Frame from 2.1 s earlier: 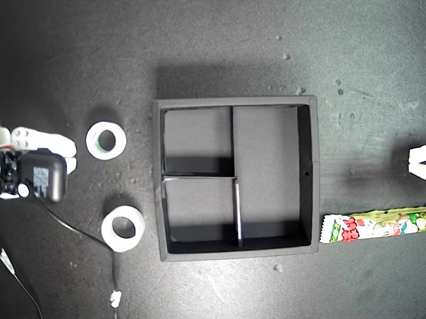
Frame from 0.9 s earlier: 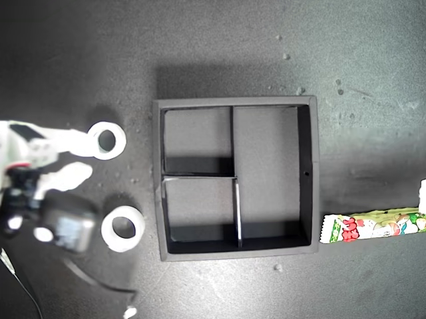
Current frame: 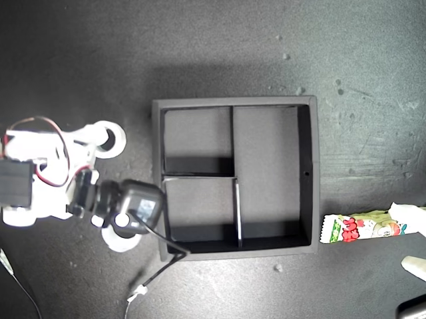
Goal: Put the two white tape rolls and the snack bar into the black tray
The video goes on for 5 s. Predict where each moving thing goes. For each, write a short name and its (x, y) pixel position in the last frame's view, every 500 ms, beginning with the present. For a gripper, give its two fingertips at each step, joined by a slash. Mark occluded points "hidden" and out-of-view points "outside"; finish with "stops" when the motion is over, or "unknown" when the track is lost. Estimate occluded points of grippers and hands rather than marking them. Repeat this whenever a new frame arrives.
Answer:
white tape roll with green core: (106, 140) (111, 141) (114, 145) (113, 145) (111, 146) (110, 150) (121, 170) (151, 197) (187, 203) (202, 207) (202, 213)
snack bar in colourful wrapper: (390, 224) (390, 224) (390, 224) (390, 224) (390, 224) (391, 225) (395, 231) (390, 223) (363, 204) (319, 201) (297, 207)
robot's left gripper: (95, 169)/(99, 146) (101, 171)/(105, 149) (105, 176)/(110, 156) (107, 175)/(112, 154) (107, 161)/(107, 155) (113, 162)/(114, 159) (125, 185)/(126, 182) (163, 221)/(164, 219) (181, 214)/(182, 212) (197, 221)/(198, 219) (202, 224)/(203, 223)
robot's right gripper: (405, 266)/(396, 230) (403, 262)/(395, 229) (400, 263)/(392, 231) (399, 263)/(392, 231) (403, 273)/(395, 236) (388, 240)/(387, 214) (397, 233)/(397, 229) (383, 229)/(382, 227) (367, 210)/(365, 210) (299, 216)/(296, 216) (287, 221)/(285, 221)

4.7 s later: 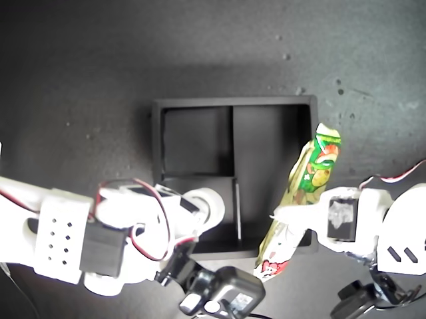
white tape roll with green core: (203, 209) (202, 217) (209, 217) stops
white tape roll: hidden hidden hidden hidden hidden hidden (123, 228) (124, 227) (122, 226) (115, 225) (110, 223)
snack bar in colourful wrapper: (300, 203) (295, 210) (282, 208) (277, 199) (271, 191) (267, 184) stops
robot's left gripper: (201, 222)/(202, 220) (200, 229)/(201, 226) (201, 227)/(206, 215) (193, 224)/(199, 211) (188, 225)/(194, 211) (142, 229)/(147, 215) (117, 246)/(119, 231) (134, 253)/(136, 235) (133, 251)/(135, 233) (122, 250)/(123, 233) (119, 257)/(120, 239)
robot's right gripper: (290, 220)/(287, 219) (286, 226)/(284, 226) (273, 225)/(271, 225) (272, 220)/(254, 216) (307, 213)/(286, 206) (399, 186)/(391, 166) (422, 205)/(422, 204) (418, 208)/(418, 207) (416, 212)/(416, 211) stops

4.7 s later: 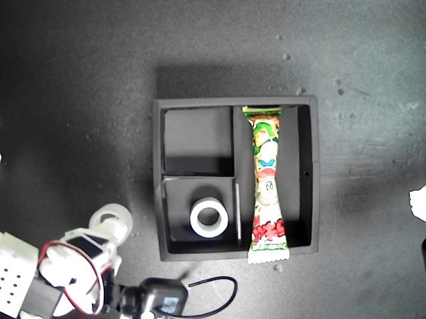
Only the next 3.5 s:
white tape roll: (111, 225) (109, 222) (107, 218) (104, 215) (148, 178) (184, 149) (192, 151) (200, 152)
robot's left gripper: (119, 253)/(120, 236) (116, 258)/(118, 240) (115, 250)/(117, 233) (111, 229)/(111, 227) (181, 179)/(182, 178) (182, 165)/(183, 161) (158, 164)/(163, 145) (64, 151)/(64, 151)
robot's right gripper: (415, 213)/(415, 212) (415, 214)/(415, 213) (415, 214)/(415, 214) (412, 219)/(412, 218) (411, 217)/(410, 217) (410, 219)/(410, 218) (418, 215)/(418, 215) (423, 182)/(423, 182)

